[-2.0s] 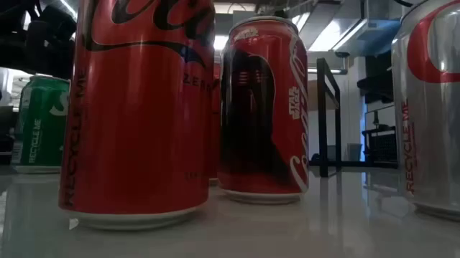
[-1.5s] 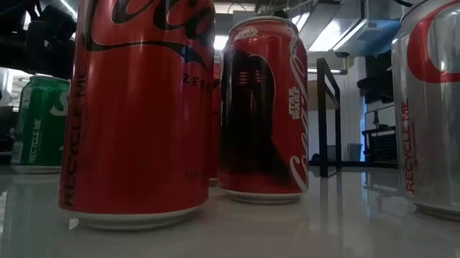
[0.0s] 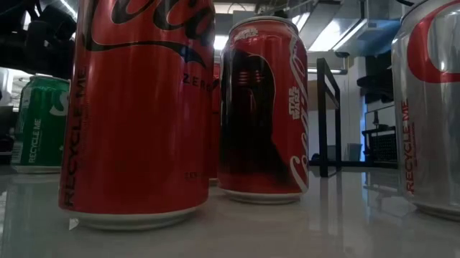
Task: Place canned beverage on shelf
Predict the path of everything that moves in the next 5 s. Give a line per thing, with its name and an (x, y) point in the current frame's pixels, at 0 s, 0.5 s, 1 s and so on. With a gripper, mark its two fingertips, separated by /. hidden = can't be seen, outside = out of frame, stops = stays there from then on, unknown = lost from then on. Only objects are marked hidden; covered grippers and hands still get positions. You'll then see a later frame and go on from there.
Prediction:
right gripper: (357, 84)/(365, 100) (353, 84)/(359, 72) (352, 42)/(365, 49) (317, 28)/(346, 49) outside outside outside outside outside outside outside

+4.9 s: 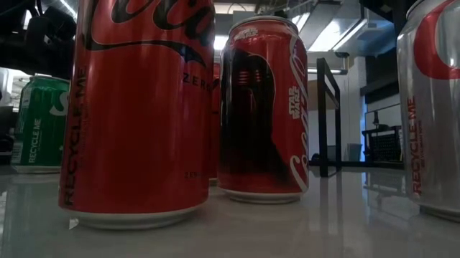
silver Diet Coke can: (438, 107) (440, 107) (440, 107) (441, 106) (431, 79) (418, 44) hidden (290, 28) (296, 45) (298, 40) (300, 40)
right gripper: outside outside outside outside outside outside outside outside (302, 22)/(288, 23) (304, 17)/(292, 19) (308, 18)/(297, 20)

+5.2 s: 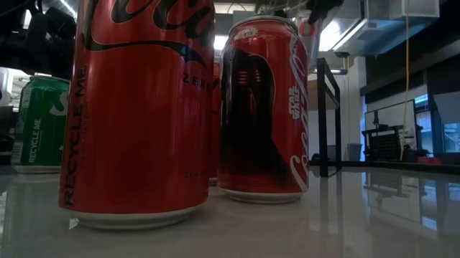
silver Diet Coke can: (301, 43) (310, 64) stops
right gripper: (310, 23)/(299, 24) (316, 49)/(309, 42) (315, 49)/(309, 42) (315, 50)/(310, 42) (316, 51)/(311, 43) (317, 51)/(311, 43) (316, 53)/(308, 40) (313, 48)/(304, 40) outside outside outside

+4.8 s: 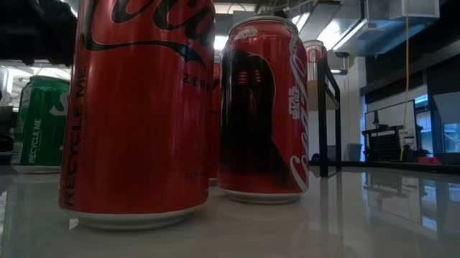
right gripper: outside (379, 20)/(359, 13) (375, 27)/(350, 14) stops

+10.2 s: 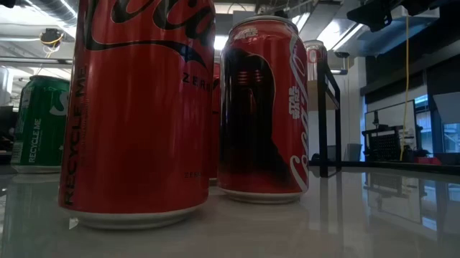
silver Diet Coke can: hidden hidden hidden (20, 36) hidden hidden (237, 42) (239, 39) (243, 35) (247, 27) (248, 20)
left gripper: outside outside outside outside outside outside (241, 19)/(214, 29) (243, 17)/(215, 27) (245, 11)/(218, 22) (247, 7)/(219, 20) outside
right gripper: (374, 30)/(348, 16) (374, 30)/(348, 16) (374, 30)/(348, 16) (374, 30)/(348, 16) (374, 30)/(348, 16) (373, 29)/(347, 14) (369, 21)/(342, 6) (354, 20)/(324, 4) (340, 24)/(306, 6) (328, 24)/(291, 6) (322, 22)/(285, 4)

